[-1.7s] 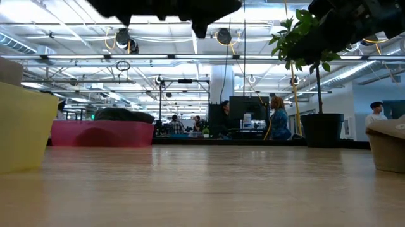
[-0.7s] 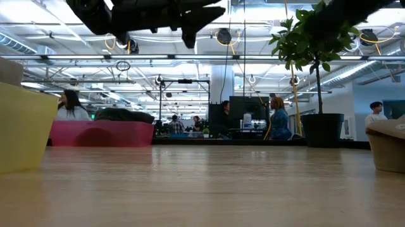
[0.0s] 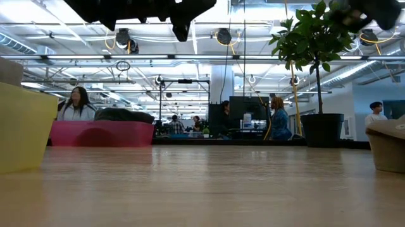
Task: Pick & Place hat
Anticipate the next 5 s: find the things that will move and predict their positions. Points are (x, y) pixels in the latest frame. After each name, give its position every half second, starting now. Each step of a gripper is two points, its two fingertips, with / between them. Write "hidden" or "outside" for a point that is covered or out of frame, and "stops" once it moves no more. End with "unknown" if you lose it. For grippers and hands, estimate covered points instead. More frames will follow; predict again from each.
tan baseball cap: (397, 144) (397, 144) (397, 144) (398, 143) (375, 130) (324, 119) (318, 138) (318, 138) (317, 138) (314, 136) (281, 122)
robot's left gripper: (219, 2)/outside (218, 5)/outside (218, 8)/outside (218, 9)/outside (218, 9)/outside (218, 10)/outside (218, 10)/outside (218, 14)/(216, 2) stops
robot's right gripper: outside/(377, 20) outside outside outside outside (314, 72)/(314, 72) (323, 99)/(321, 100) (324, 86)/(307, 87) (320, 106)/(308, 106) (317, 105)/(316, 105) (281, 85)/(281, 85)

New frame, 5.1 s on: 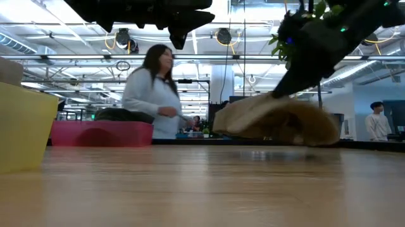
tan baseball cap: (276, 120) (246, 136) (231, 135) (231, 135) (231, 135) (230, 135) (227, 135) (216, 124) (173, 68) (75, 18) (24, 21)
robot's left gripper: (217, 17)/(215, 5) (217, 18)/(215, 5) (215, 25)/(212, 12) (216, 41)/(217, 29) (239, 98)/(242, 93) (233, 108)/(241, 105) (222, 125)/(227, 126) (224, 126)/(224, 126) (187, 88)/(187, 88) outside outside
robot's right gripper: (278, 90)/(278, 90) (250, 111)/(250, 111) (235, 63)/(236, 68) (263, 18)/(265, 21) (264, 28)/(266, 30) (265, 29)/(267, 31) (265, 29)/(267, 31) (265, 31)/(267, 32) (270, 33)/(272, 34) (276, 29)/(277, 31) (276, 29)/(277, 31)

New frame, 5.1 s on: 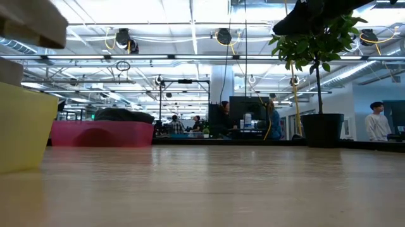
tan baseball cap: (16, 23) (11, 39) (6, 55) (1, 71) (2, 69) (2, 70) (2, 73) (1, 76) hidden hidden hidden
yellow plastic bin: (20, 127) (18, 127) (15, 127) (13, 127) stops
robot's right gripper: (276, 30)/(278, 32) (276, 34)/(277, 36) (276, 34)/(277, 36) (276, 34)/(277, 36) (276, 34)/(277, 36) (275, 33)/(277, 35) (273, 25)/(275, 27) (272, 17)/(274, 18) stops

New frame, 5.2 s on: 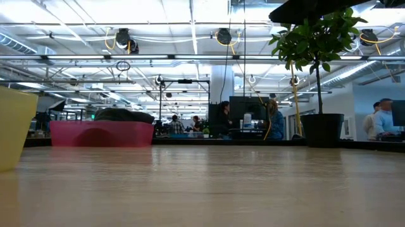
robot's left gripper: outside outside outside outside outside outside outside outside (168, 24)/(168, 23) (175, 16)/(175, 15) (140, 2)/(139, 0)
robot's right gripper: (272, 18)/(274, 20) (272, 19)/(274, 20) (272, 19)/(274, 21) (273, 24)/(275, 26) (273, 24)/(274, 27) (273, 25)/(274, 28) (271, 29)/(273, 32) (271, 28)/(272, 31) (271, 28)/(272, 30) (269, 19)/(269, 22) (283, 16)/(283, 16)

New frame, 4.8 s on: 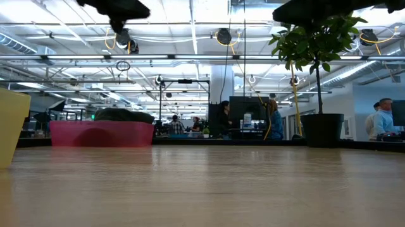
robot's left gripper: (158, 16)/(158, 15) (121, 21)/(120, 20) (103, 49)/(102, 48) (95, 59)/(93, 58) stops
robot's right gripper: (274, 16)/(274, 19) (296, 18)/(296, 18) (312, 38)/(312, 39) (314, 54)/(314, 54) (315, 53)/(315, 53) (314, 69)/(314, 69) (314, 70)/(314, 70) (314, 70)/(314, 70) (313, 65)/(313, 65) stops

